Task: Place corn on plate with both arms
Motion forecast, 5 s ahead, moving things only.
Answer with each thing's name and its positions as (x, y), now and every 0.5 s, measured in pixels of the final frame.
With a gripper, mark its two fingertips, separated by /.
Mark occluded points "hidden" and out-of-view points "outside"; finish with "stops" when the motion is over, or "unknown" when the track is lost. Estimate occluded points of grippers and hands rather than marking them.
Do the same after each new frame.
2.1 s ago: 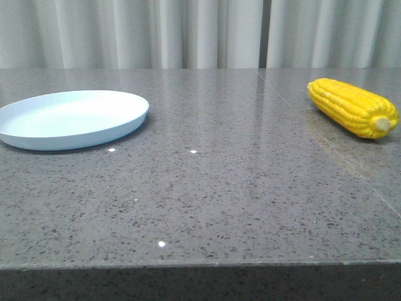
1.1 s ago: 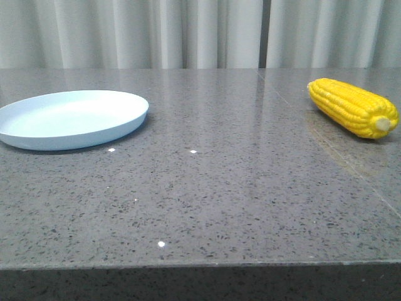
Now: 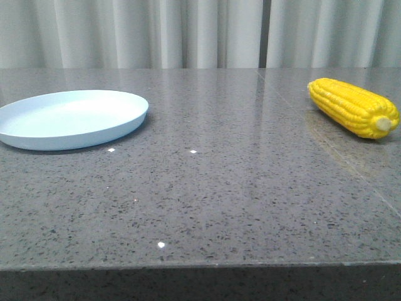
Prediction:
light blue plate: (71, 119) (71, 119) (71, 119) (71, 119) (71, 119) (103, 98) (135, 76) (171, 95) (178, 123) stops
robot's left gripper: outside outside outside outside outside/(12, 103) outside/(7, 116) (54, 62)/(55, 62) (112, 93)/(113, 93) (103, 103)/(120, 96) (2, 8)/(5, 7) outside

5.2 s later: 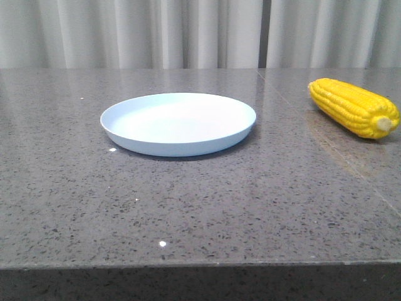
yellow corn cob: (354, 108) (354, 108) (354, 108) (354, 108) (353, 103) (325, 75) (244, 83) (197, 106) (191, 109) stops
robot's right gripper: outside outside outside (347, 58)/(398, 64) (332, 106)/(377, 111) (331, 71)/(360, 74) (210, 69)/(243, 70) (180, 105)/(214, 109) (171, 89)/(219, 95) (274, 28)/(294, 30) (398, 17)/(398, 17)

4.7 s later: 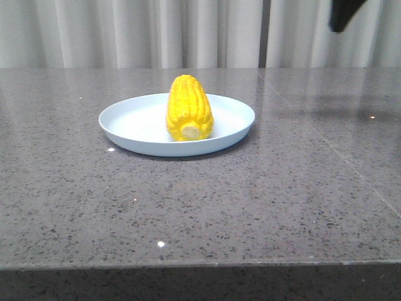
robot's right gripper: (335, 23)/(336, 23) outside outside outside outside outside outside outside outside outside outside

